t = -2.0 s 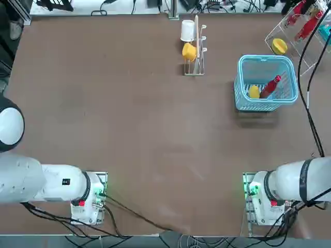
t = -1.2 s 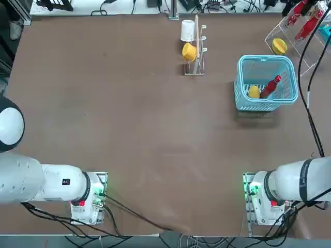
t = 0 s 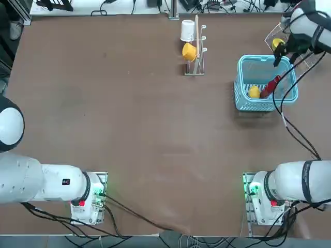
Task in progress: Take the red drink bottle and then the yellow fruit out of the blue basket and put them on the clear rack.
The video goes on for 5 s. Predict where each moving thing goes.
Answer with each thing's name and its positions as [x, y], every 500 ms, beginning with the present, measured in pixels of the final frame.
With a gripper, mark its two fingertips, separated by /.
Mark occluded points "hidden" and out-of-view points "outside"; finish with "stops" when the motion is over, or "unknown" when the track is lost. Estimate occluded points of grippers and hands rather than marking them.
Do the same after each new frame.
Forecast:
red drink bottle: [270, 87] [270, 87] [270, 87] [270, 87] [270, 87] [270, 87] [270, 88] [271, 86] [278, 68] [288, 47] [303, 38]
right gripper: [275, 66]/[291, 64] [276, 74]/[291, 72] [274, 78]/[288, 76] [272, 80]/[286, 78] [271, 82]/[283, 80] [272, 83]/[282, 81] [273, 84]/[280, 82] [274, 81]/[281, 79] [282, 60]/[289, 59] [293, 36]/[301, 35] [309, 28]/[317, 26]

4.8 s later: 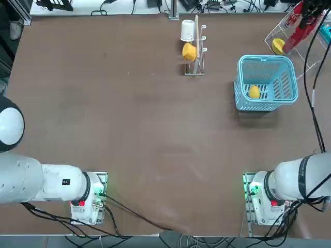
red drink bottle: [296, 38] [310, 39] [317, 42] [321, 44] [320, 46] [319, 48] [319, 48] [319, 49] [319, 49] [319, 49] hidden
right gripper: [302, 27]/[309, 25] [317, 29]/[324, 26] outside outside [328, 38]/[330, 39] [327, 40]/[330, 40] [326, 39]/[330, 41] [323, 27]/[330, 30] [308, 18]/[324, 13] [277, 34]/[293, 33] [261, 63]/[276, 61]

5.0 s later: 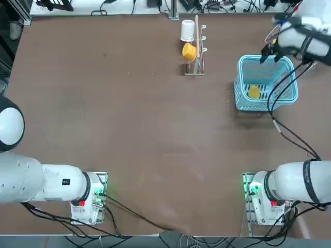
yellow lemon: [254, 92] [254, 92] [254, 92] [254, 92] [254, 92] [254, 93] [253, 93] [253, 93] [254, 92] [256, 90] [262, 80]
right gripper: [261, 63]/[276, 61] [257, 72]/[271, 72] [252, 81]/[266, 83] [248, 88]/[261, 90] [247, 91]/[260, 93] [247, 92]/[259, 94] [247, 92]/[259, 94] [248, 92]/[259, 94] [248, 91]/[259, 92] [250, 88]/[261, 90] [256, 78]/[268, 78]

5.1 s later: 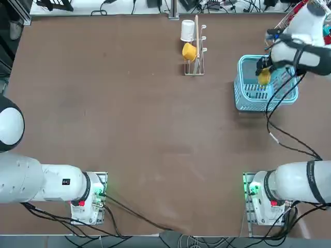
yellow lemon: [264, 77] [281, 60] [292, 50] [296, 46] [297, 54] [297, 61] [298, 62] [297, 63] [297, 63] [295, 63] [293, 63]
right gripper: [258, 74]/[270, 74] [273, 59]/[287, 56] [283, 50]/[297, 45] [287, 46]/[302, 41] [289, 54]/[302, 50] [289, 59]/[302, 57] [291, 60]/[304, 58] [290, 60]/[303, 59] [288, 60]/[304, 60] [287, 52]/[304, 51] [287, 44]/[303, 42]

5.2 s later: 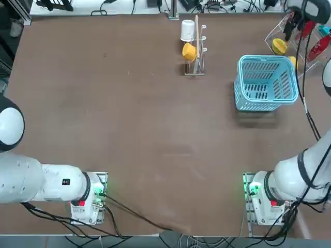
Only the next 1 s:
right gripper: [287, 40]/[303, 37] [283, 29]/[301, 26] [280, 17]/[299, 14]

